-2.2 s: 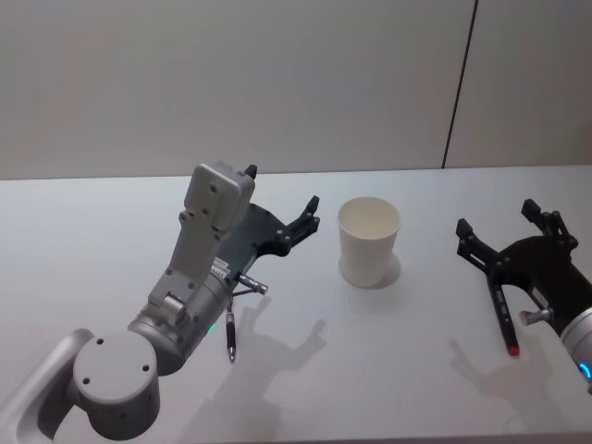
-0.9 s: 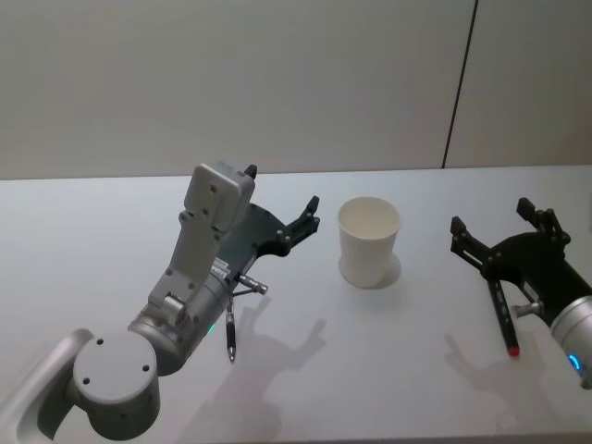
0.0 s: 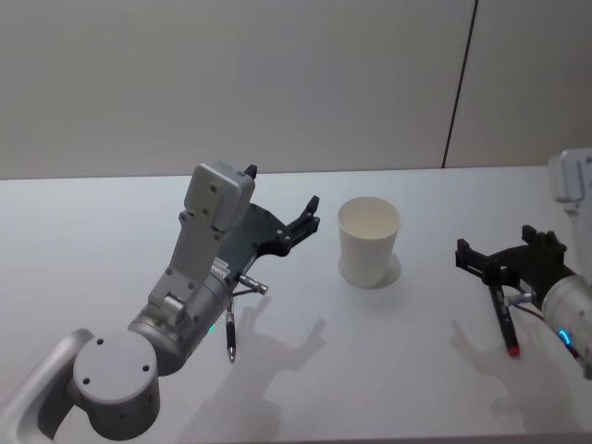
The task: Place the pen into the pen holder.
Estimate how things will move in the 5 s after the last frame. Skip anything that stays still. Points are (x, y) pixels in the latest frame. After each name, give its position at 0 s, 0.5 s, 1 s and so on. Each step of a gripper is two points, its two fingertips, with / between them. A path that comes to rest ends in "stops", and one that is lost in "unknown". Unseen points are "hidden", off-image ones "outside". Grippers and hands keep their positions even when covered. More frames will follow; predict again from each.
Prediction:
black marker with red ends: (500, 304) (500, 304) (500, 304) (500, 304) (500, 304) (500, 304) (500, 304) (500, 304) (496, 305) (492, 297) (485, 269)
robot's right gripper: (461, 246)/(522, 231) (470, 257)/(530, 249) (475, 260)/(534, 255) (474, 254)/(531, 252) (460, 255)/(514, 252) (452, 263)/(504, 260) (455, 269)/(506, 266) (465, 269)/(494, 268) (477, 273)/(486, 272) (475, 265)/(484, 265) (468, 230)/(477, 229)

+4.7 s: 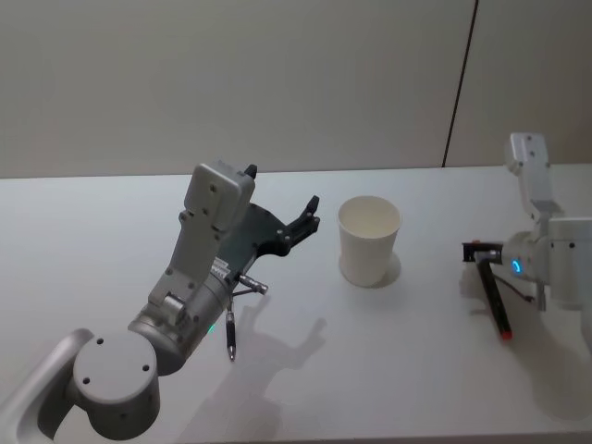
black marker with red ends: (490, 289) (481, 253) (467, 216) (445, 177) (415, 144) (372, 121) (352, 127) (348, 141) (356, 156) (354, 172) (354, 189)
robot's right gripper: (473, 251)/(481, 250) (465, 212)/(474, 211) (452, 171)/(462, 169) (432, 128)/(442, 125) (400, 87)/(411, 84) (354, 66)/(364, 62) (326, 79)/(337, 74) (328, 92)/(338, 88) (337, 110)/(346, 106) (335, 129)/(344, 124) (328, 140)/(343, 133)

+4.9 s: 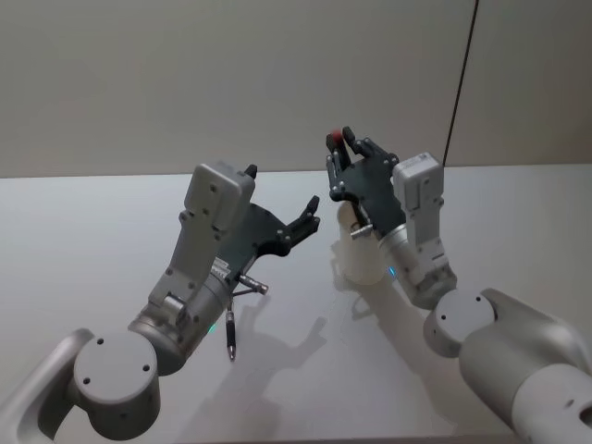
black marker with red ends: (352, 185) (361, 204) (371, 222) (379, 237) stops
robot's left gripper: (251, 172)/(310, 202) (251, 172)/(310, 202) (251, 172)/(310, 202) (251, 172)/(310, 202) (251, 172)/(310, 202) (251, 172)/(310, 202) (251, 172)/(310, 202) (251, 172)/(310, 202) (251, 173)/(311, 203) (245, 188)/(304, 215) (235, 217)/(294, 238)
robot's right gripper: (330, 138)/(341, 133) (322, 147)/(356, 131) (318, 140)/(372, 115) (331, 123)/(386, 99) (367, 120)/(423, 97) (410, 140)/(468, 117) (452, 163)/(511, 140) (479, 182)/(540, 160) (487, 191)/(548, 169) stops

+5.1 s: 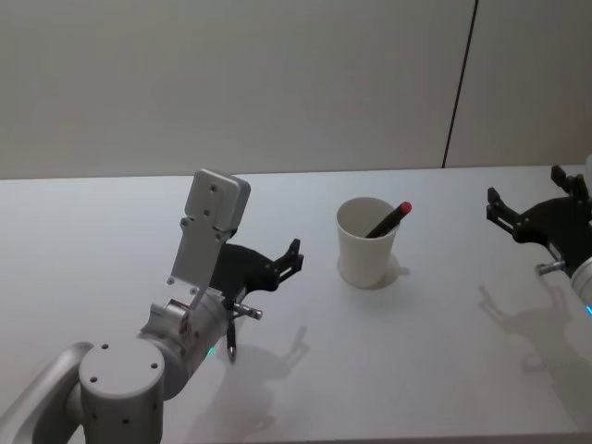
black and silver ballpoint pen: (229, 317) (229, 317) (229, 317) (229, 317) (229, 317) (229, 317) (229, 317) (233, 317) (234, 316) (223, 293) (229, 262)
robot's left gripper: (233, 223)/(292, 244) (229, 250)/(287, 267) (213, 285)/(270, 298) (197, 316)/(253, 328) (194, 326)/(250, 336) (193, 324)/(248, 334) (208, 326)/(242, 332) (222, 336)/(231, 337) (223, 338)/(230, 339) (211, 319)/(218, 320) (209, 286)/(217, 288)

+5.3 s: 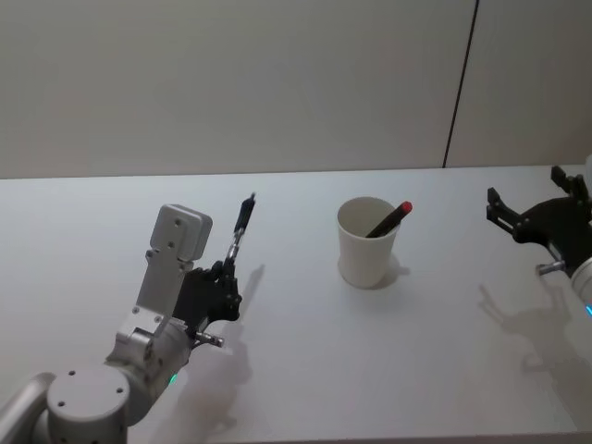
black and silver ballpoint pen: (236, 242) (274, 218) (318, 204) (360, 215) (393, 225) (407, 234) (412, 235) stops
robot's left gripper: (219, 269)/(227, 271) (250, 245)/(258, 249) (289, 232)/(296, 237) (329, 235)/(334, 241) (357, 246)/(361, 253) (369, 252)/(373, 260) (372, 254)/(377, 262) stops
robot's right gripper: (490, 195)/(551, 173) (490, 195)/(551, 173) (490, 195)/(551, 173) (490, 195)/(551, 173) (490, 195)/(551, 173) (490, 195)/(551, 173) (489, 195)/(550, 174) (485, 203)/(543, 182) (483, 228)/(536, 204) (480, 249)/(526, 225) (475, 250)/(513, 232)

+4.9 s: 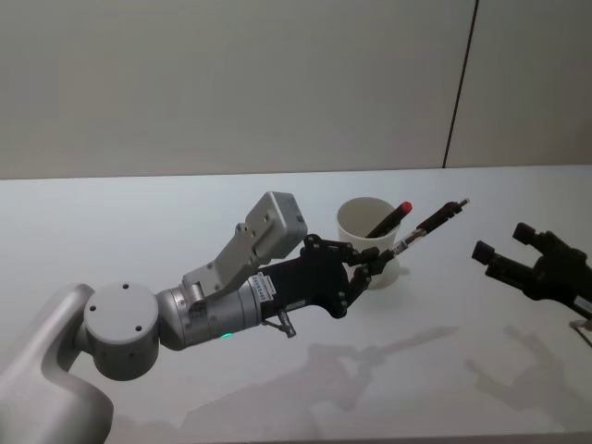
robot's left gripper: (374, 255)/(378, 262) (374, 255)/(378, 262) (374, 255)/(378, 262) (374, 255)/(378, 262) (374, 255)/(378, 262) (374, 255)/(378, 262) (374, 255)/(378, 262) (374, 255)/(378, 262) (374, 255)/(378, 262) (374, 254)/(378, 262) (370, 242)/(388, 274)
robot's right gripper: (476, 251)/(516, 231) (463, 241)/(497, 229) (444, 234)/(479, 228) (438, 227)/(475, 229) (432, 225)/(470, 234) (427, 217)/(465, 231) (423, 206)/(460, 224) (416, 213)/(450, 231) (425, 212)/(441, 224) (440, 203)/(443, 208) (446, 193)/(449, 198)

